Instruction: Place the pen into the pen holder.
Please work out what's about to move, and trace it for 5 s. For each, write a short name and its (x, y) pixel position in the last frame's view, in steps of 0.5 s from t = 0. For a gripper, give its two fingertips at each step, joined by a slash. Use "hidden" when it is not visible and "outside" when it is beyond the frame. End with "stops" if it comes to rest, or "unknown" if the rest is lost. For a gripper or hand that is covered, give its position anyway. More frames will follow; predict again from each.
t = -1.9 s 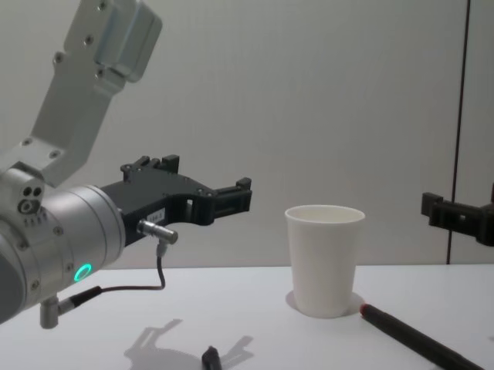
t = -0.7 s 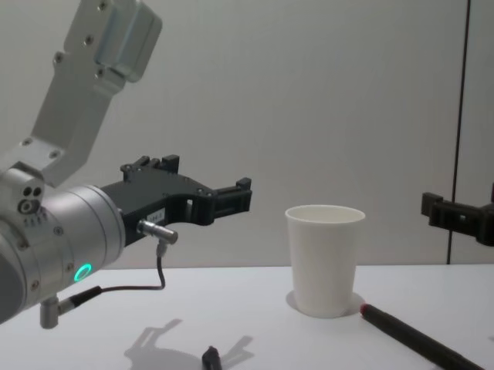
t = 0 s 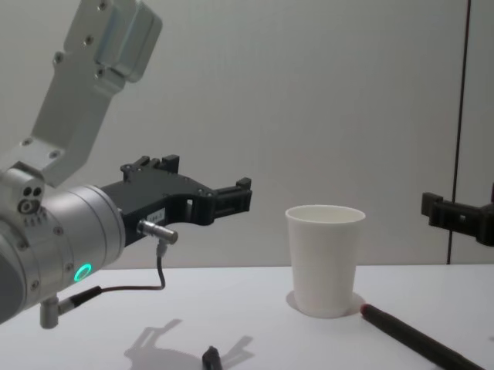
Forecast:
right gripper: (428, 205)/(492, 193) (413, 210)/(482, 195) (399, 231)/(465, 214) (390, 253)/(452, 236) (381, 274)/(438, 259) (372, 294)/(424, 278) (366, 310)/(417, 292) (367, 323)/(416, 305) (368, 332)/(416, 313) (370, 333)/(415, 316) (378, 332)/(410, 319)

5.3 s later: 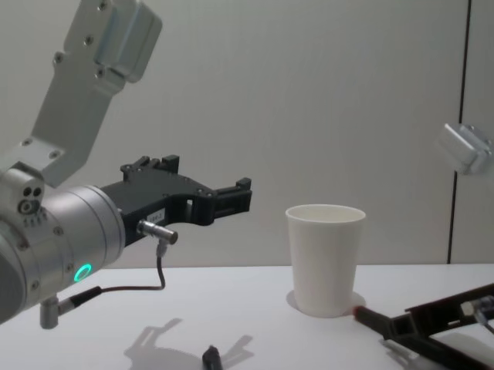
black marker with red ends: (423, 345) (421, 345) (434, 322) (447, 298) (459, 274) (459, 209) (427, 154) (374, 106) (321, 57) (307, 80) (303, 119)
right gripper: (387, 330)/(404, 322) (392, 329)/(403, 323) (412, 309)/(422, 302) (431, 288)/(442, 281) (451, 267)/(461, 261) (451, 201)/(462, 193) (419, 145)/(431, 136) (364, 96)/(378, 86) (309, 48)/(324, 36) (295, 71)/(310, 59) (290, 112)/(306, 102)

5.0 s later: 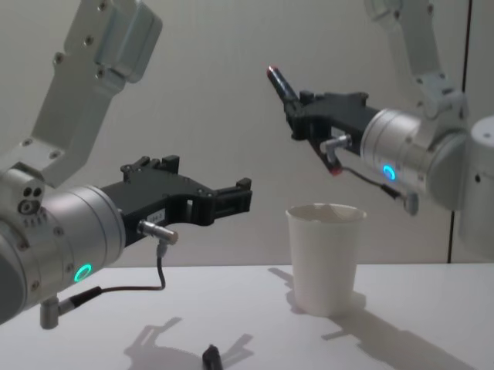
black marker with red ends: (303, 119) (296, 140) (302, 158) (313, 186) (325, 217) (334, 237) (340, 239) stops
right gripper: (290, 112)/(306, 102) (283, 132)/(299, 122) (289, 149)/(305, 139) (288, 159)/(311, 149) (285, 167)/(317, 156) (279, 174)/(325, 161) (285, 153)/(341, 136) (302, 117)/(364, 98) (329, 126)/(389, 107) (351, 154)/(407, 137) (383, 210)/(430, 192)

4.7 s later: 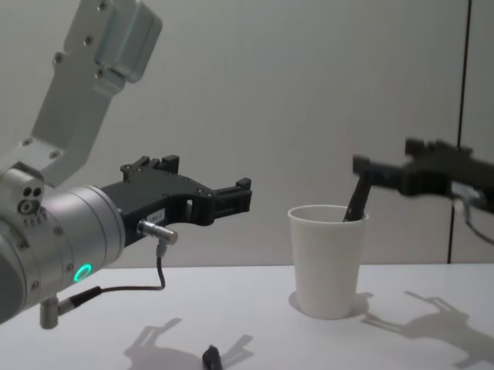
left gripper: (171, 168)/(245, 194) (171, 168)/(245, 194) (171, 168)/(245, 194) (171, 168)/(245, 194) (171, 168)/(245, 194) (167, 172)/(240, 197) (154, 193)/(229, 212) (154, 236)/(229, 250) (162, 268)/(239, 282) (173, 300)/(249, 315) (181, 328)/(257, 345)
right gripper: (360, 166)/(414, 149) (399, 240)/(440, 221) (416, 263)/(453, 244) (420, 263)/(455, 243) (417, 258)/(453, 237) (416, 254)/(451, 233) stops

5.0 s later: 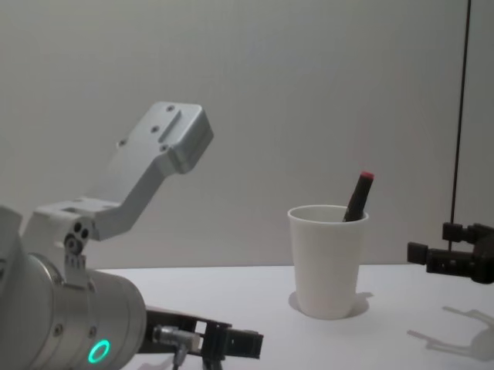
left gripper: (181, 328)/(257, 345) (180, 348)/(257, 364) (190, 360)/(267, 368) (192, 362)/(268, 368) (193, 363)/(269, 368) (195, 360)/(271, 368) (195, 358)/(272, 368) (184, 366)/(261, 368) (176, 368)/(252, 368) stops

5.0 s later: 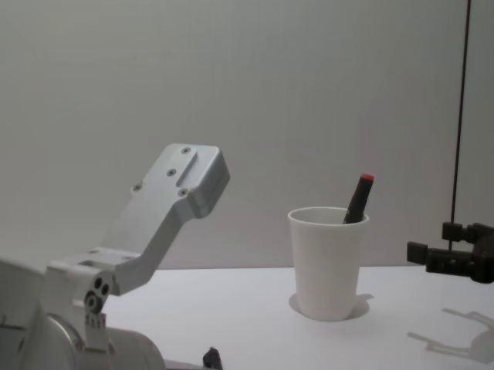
black pen: (212, 362) (212, 362) (212, 362) (212, 362) (214, 362) (217, 362) (224, 362) (235, 362) (237, 362) (234, 355) (227, 338)
left gripper: (177, 368)/(253, 368) (177, 368)/(253, 368) (177, 368)/(253, 368) (178, 368)/(252, 368) (184, 368)/(247, 368) (195, 368)/(236, 368) (202, 368)/(228, 368) (207, 368)/(223, 368) (208, 368)/(222, 368) (210, 359)/(224, 360) (214, 332)/(230, 334)

